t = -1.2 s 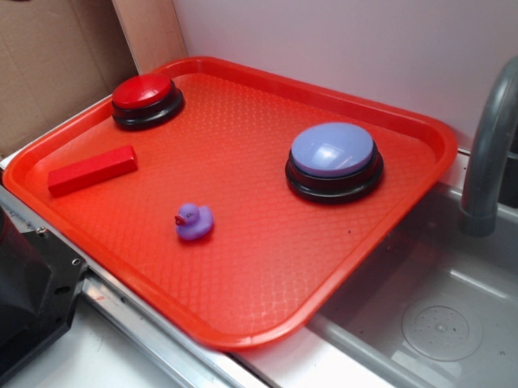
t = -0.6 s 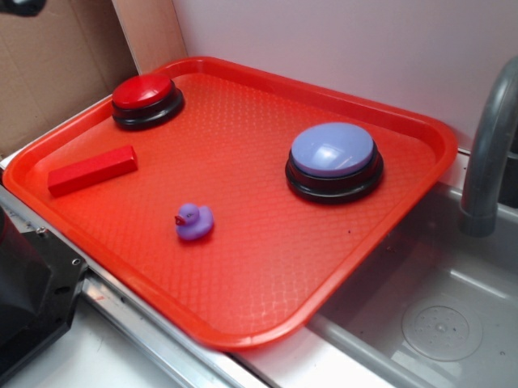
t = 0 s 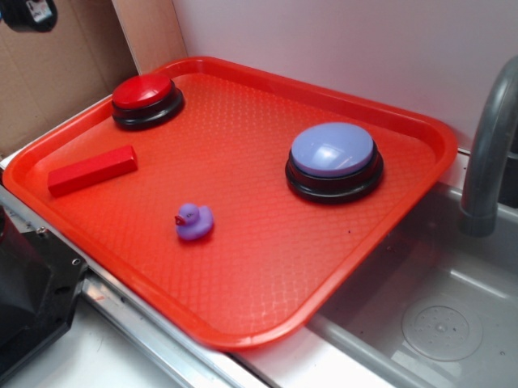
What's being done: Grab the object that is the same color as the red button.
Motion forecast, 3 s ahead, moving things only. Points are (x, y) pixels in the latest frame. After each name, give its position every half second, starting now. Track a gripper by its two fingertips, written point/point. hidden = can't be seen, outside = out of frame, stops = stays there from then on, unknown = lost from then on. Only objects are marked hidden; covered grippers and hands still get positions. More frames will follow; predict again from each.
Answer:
red rectangular block: (93, 171) (93, 171) (93, 171) (93, 171) (94, 171) (67, 131) (20, 50)
robot's right gripper: outside/(42, 31) (11, 60)/(57, 69) (48, 109)/(86, 129) (81, 152)/(100, 173) (101, 163)/(113, 188) (85, 151)/(96, 168) (33, 55)/(53, 64)

